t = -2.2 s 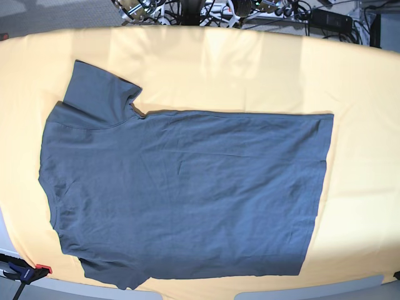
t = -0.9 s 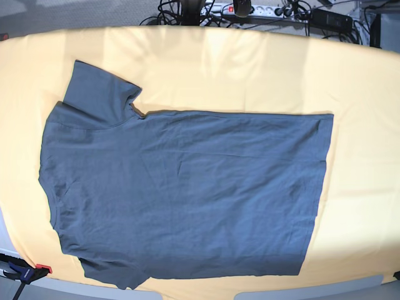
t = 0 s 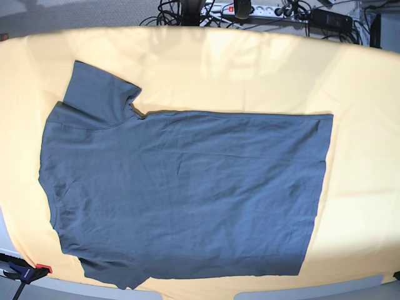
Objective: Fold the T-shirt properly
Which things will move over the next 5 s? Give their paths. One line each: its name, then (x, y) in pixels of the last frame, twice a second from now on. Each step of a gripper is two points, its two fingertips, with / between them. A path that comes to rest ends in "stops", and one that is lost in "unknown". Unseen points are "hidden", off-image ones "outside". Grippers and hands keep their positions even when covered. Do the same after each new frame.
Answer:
blue T-shirt: (176, 187) (176, 187) (176, 187) (176, 187) (176, 187) (176, 187) (176, 188) (176, 189) (174, 177) (172, 160) (171, 142)
robot's left gripper: outside (325, 31)/(325, 30) (326, 97)/(325, 97) (347, 125)/(341, 107) (313, 139)/(311, 120) (308, 134)/(308, 132) (315, 137)/(315, 135) (314, 137)/(314, 135) (316, 114)/(316, 112) (309, 108)/(309, 106) (317, 69)/(318, 67)
robot's right gripper: outside (78, 9)/(77, 10) (89, 72)/(88, 73) (97, 76)/(96, 76) (96, 76)/(96, 77) (105, 60)/(87, 76) (101, 63)/(85, 78) (80, 84)/(79, 84) (71, 69)/(70, 69) (63, 19)/(62, 20) (57, 6)/(56, 7)

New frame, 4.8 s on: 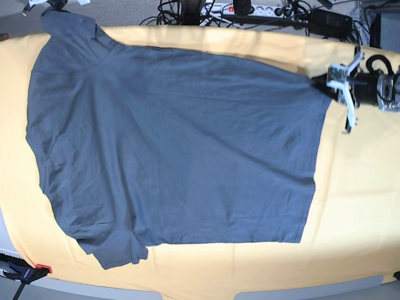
blue T-shirt: (170, 146) (172, 136) (170, 138) (168, 151) (167, 164) (168, 170) stops
robot's left gripper: (311, 86)/(312, 84) (321, 69)/(321, 67) (299, 88)/(299, 86) (298, 136)/(297, 135) (309, 150)/(309, 148) (312, 154)/(311, 152) (311, 153)/(310, 151) (323, 167)/(313, 152) stops
robot's right gripper: (60, 6)/(59, 7) (56, 6)/(55, 7) (70, 72)/(69, 73) (70, 119)/(69, 120) (64, 149)/(63, 150) (61, 160)/(60, 161) (51, 164)/(50, 164) (63, 161)/(47, 173) (70, 109)/(55, 121) (60, 113)/(59, 114) (50, 127)/(49, 127)

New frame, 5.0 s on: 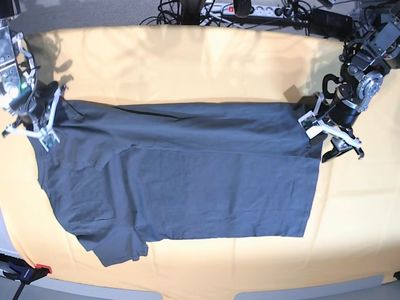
robot's left gripper: (323, 167)/(313, 152) (322, 166)/(312, 151) (320, 163)/(311, 147) (318, 161)/(310, 146) (323, 136)/(319, 118) (331, 123)/(332, 105) (324, 128)/(324, 110) (309, 120)/(310, 102) (310, 126)/(311, 108) (315, 135)/(315, 117) (313, 128)/(313, 126)
robot's right gripper: (50, 127)/(49, 127) (61, 147)/(61, 147) (52, 158)/(51, 158) (59, 167)/(51, 173) (75, 146)/(60, 159) (59, 130)/(45, 144) (51, 135)/(36, 147) (51, 135)/(36, 148) (51, 135)/(36, 148) (51, 135)/(36, 148) (50, 127)/(36, 140)

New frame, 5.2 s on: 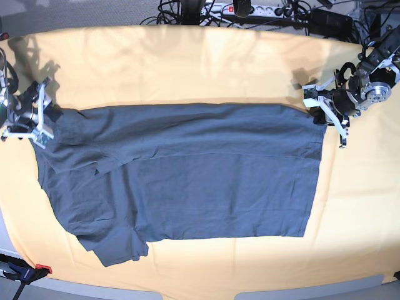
blue T-shirt: (169, 172) (169, 173) (172, 169) (175, 164) (177, 157) (176, 143) (176, 136) (175, 132) (174, 129) (175, 125) (176, 121)
robot's left gripper: (314, 128)/(314, 127) (315, 128)/(315, 127) (316, 128)/(316, 127) (326, 127)/(326, 126) (328, 100)/(328, 98) (332, 85)/(333, 83) (332, 84)/(332, 82) (326, 79)/(326, 77) (336, 85)/(337, 84) (330, 61)/(330, 59) (332, 62)/(333, 61)
robot's right gripper: (55, 104)/(42, 119) (45, 108)/(32, 123) (31, 121)/(29, 122) (33, 120)/(32, 122) (34, 85)/(32, 87) (33, 63)/(32, 65) (38, 50)/(37, 52) (33, 43)/(33, 45) (30, 44)/(30, 46) (31, 43)/(30, 45) (38, 33)/(38, 35)

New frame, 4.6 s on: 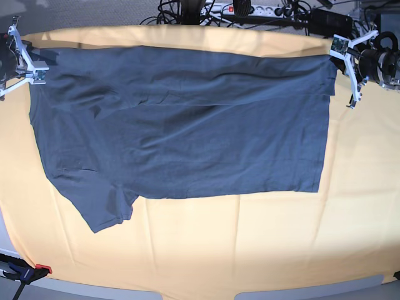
blue T-shirt: (176, 124) (176, 120) (175, 117) (175, 115) stops
robot's left gripper: (329, 61)/(330, 59) (333, 63)/(334, 61) (333, 63)/(334, 62) (331, 70)/(336, 54) (341, 99)/(342, 82) outside (385, 191)/(377, 193) (316, 193)/(307, 193) (304, 184)/(303, 184) stops
robot's right gripper: (29, 42)/(28, 45) (30, 36)/(30, 39) (16, 45)/(16, 47) (17, 36)/(12, 57) (13, 71)/(6, 93) outside outside outside (15, 149)/outside (48, 183)/(30, 182) (51, 193)/(33, 191)

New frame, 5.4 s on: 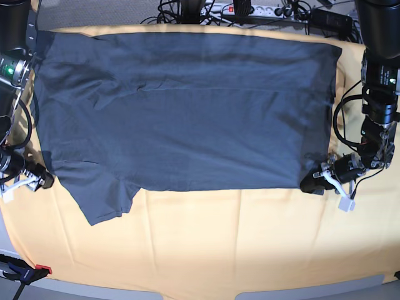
blue T-shirt: (176, 114) (176, 114) (180, 119) (186, 133) (187, 147) (185, 146) (187, 146) (185, 143) (182, 138) stops
robot's left gripper: (305, 186)/(305, 186) (305, 186)/(304, 186) (306, 189)/(306, 189) (319, 224)/(319, 224) (318, 231)/(317, 231) (320, 205)/(319, 206) (324, 210)/(323, 210) (322, 187)/(322, 187) (319, 165)/(319, 165) (311, 145)/(309, 145) (312, 148)/(304, 147)
robot's right gripper: (55, 189)/(41, 180) (85, 191)/(72, 184) (71, 203)/(70, 202) (74, 221)/(73, 221) (76, 230)/(75, 230) (56, 208)/(55, 208) (59, 203)/(58, 203) (66, 202)/(65, 202) (67, 195)/(66, 195) (75, 196)/(62, 194) (93, 211)/(75, 209)

